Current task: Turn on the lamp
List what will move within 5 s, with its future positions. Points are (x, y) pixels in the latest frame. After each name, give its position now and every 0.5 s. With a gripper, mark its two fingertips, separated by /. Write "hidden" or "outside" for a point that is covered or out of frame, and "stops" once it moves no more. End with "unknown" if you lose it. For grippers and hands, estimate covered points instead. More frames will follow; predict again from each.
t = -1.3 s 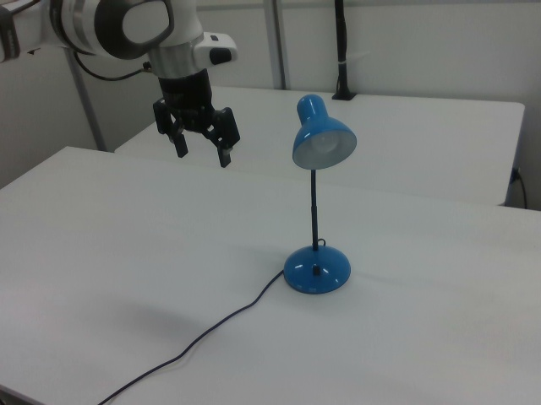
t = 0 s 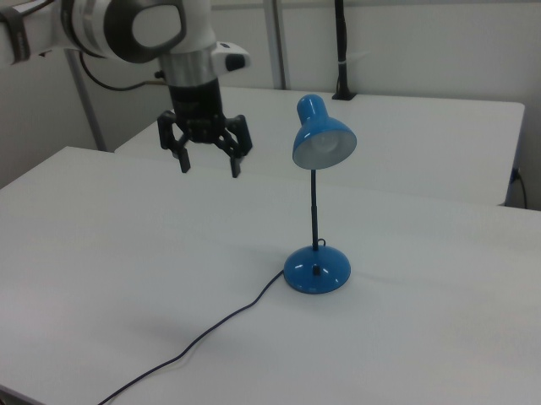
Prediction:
gripper: (237, 175)/(191, 171) (290, 221)/(244, 221) (297, 248)/(293, 247) (321, 259)/(321, 259) (322, 265)/(322, 265) (322, 266)/(321, 266) (322, 267)/(321, 266) (322, 266)/(321, 266) (322, 266)/(322, 266) (294, 270)/(293, 270) (250, 259)/(238, 256)

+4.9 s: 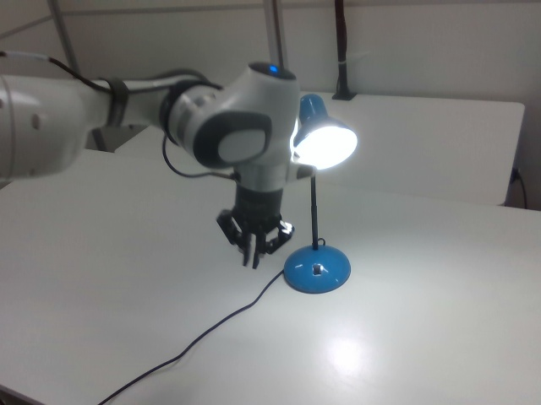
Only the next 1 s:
gripper: (257, 267)/(251, 265) (227, 211)/(197, 202) (223, 168)/(184, 162)

